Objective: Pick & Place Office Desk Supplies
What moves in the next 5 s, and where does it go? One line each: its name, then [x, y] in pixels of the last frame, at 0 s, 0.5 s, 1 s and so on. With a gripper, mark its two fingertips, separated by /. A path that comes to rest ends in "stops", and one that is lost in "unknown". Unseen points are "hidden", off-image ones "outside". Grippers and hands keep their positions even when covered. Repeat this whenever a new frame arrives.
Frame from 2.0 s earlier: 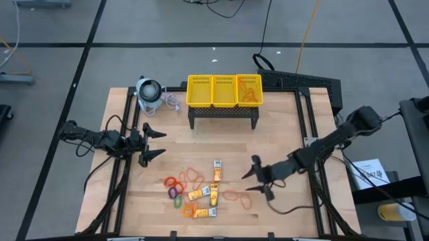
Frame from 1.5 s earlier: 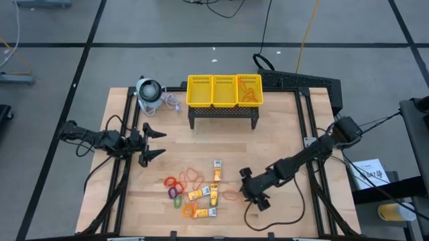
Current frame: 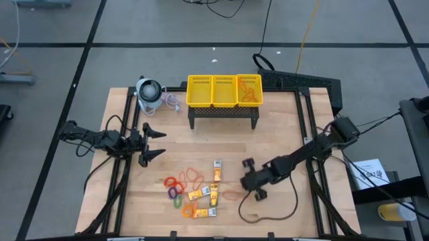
orange rubber band: [247, 192] [248, 166] [247, 151] [245, 140] [246, 128] [246, 118] [246, 113] [247, 108] [249, 103] [255, 94] [253, 89]
robot's right gripper: [245, 177]/[245, 177] [245, 157]/[245, 157] [246, 143]/[246, 143] [245, 133]/[245, 133] [244, 124]/[244, 124] [247, 110]/[247, 110] [248, 105]/[248, 105] [249, 101]/[249, 101] [251, 98]/[251, 98] [259, 86]/[259, 86] [256, 81]/[256, 81]

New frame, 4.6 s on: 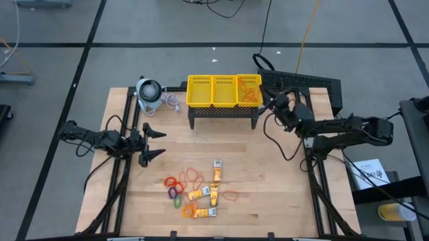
robot's right gripper: [260, 85]/[260, 85] [256, 81]/[256, 81] [252, 84]/[252, 84] [252, 83]/[253, 82] [250, 84]/[255, 81] [250, 84]/[256, 81] [248, 87]/[253, 83] [250, 86]/[254, 82] [251, 88]/[256, 84] [249, 91]/[253, 87] [237, 126]/[237, 119]

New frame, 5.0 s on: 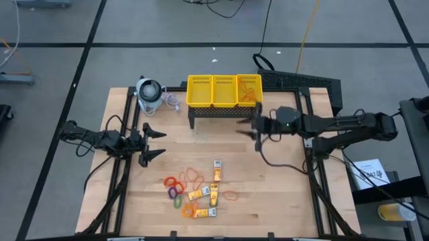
orange rubber band: [230, 195] [230, 195] [230, 195] [230, 195] [233, 195] [236, 194] [234, 189] [228, 182] [223, 175] [224, 165] [228, 151]
robot's right gripper: [236, 129]/[237, 122] [238, 164]/[236, 157] [235, 181]/[234, 174] [233, 196]/[232, 189] [237, 192]/[237, 186] [236, 190]/[236, 190] [229, 190]/[229, 190] [224, 181]/[224, 181] [218, 172]/[218, 172] [217, 174]/[217, 174] [219, 150]/[219, 150]

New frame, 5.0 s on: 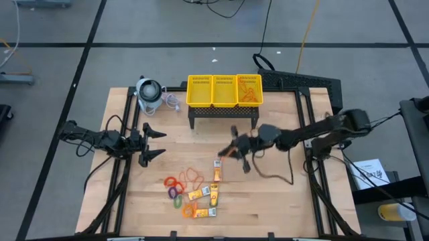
orange rubber band: [227, 155] [249, 106] [254, 87] [250, 90] [249, 92] stops
robot's right gripper: [218, 154]/[218, 154] [249, 91]/[249, 91] [247, 84]/[247, 84] [247, 89]/[248, 87] [245, 91]/[251, 84] [252, 89]/[258, 83] [255, 86]/[261, 81] [237, 113]/[240, 105] [228, 153]/[228, 145] [226, 169]/[224, 162] [236, 162]/[235, 155]

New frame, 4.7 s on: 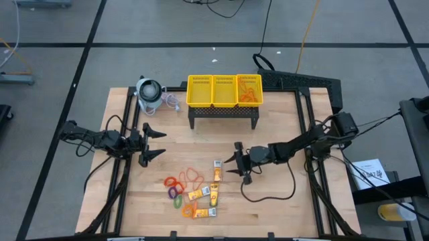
robot's left gripper: [167, 135]/[166, 150] [167, 135]/[166, 150] [164, 132]/[162, 146] [166, 129]/[165, 142] [190, 150]/[190, 162] [211, 167]/[213, 176] [211, 174]/[216, 178] [213, 176]/[218, 180] [213, 175]/[216, 177] [213, 175]/[216, 178] [213, 178]/[217, 182]
robot's right gripper: [226, 170]/[224, 163] [246, 157]/[245, 150] [263, 146]/[263, 139] [263, 143]/[263, 137] [263, 139]/[264, 132] stops

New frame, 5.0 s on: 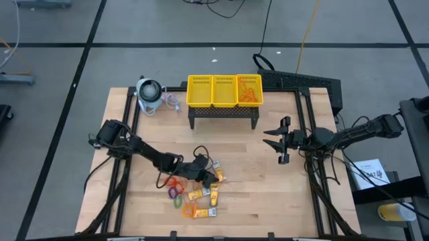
robot's left gripper: [213, 178]/[217, 182] [214, 177]/[218, 181] [213, 176]/[217, 180] [217, 178]/[219, 180] [219, 179]/[221, 181] [221, 179]/[222, 183] [225, 175]/[224, 180] [214, 164]/[214, 169] stops
robot's right gripper: [264, 138]/[264, 132] [264, 138]/[264, 132] [264, 138]/[264, 132] [264, 138]/[264, 132] [263, 138]/[264, 132] [263, 139]/[264, 132] [249, 159]/[248, 152] [228, 177]/[226, 172] [227, 180]/[225, 176] [224, 180]/[222, 177] [221, 180]/[221, 180]

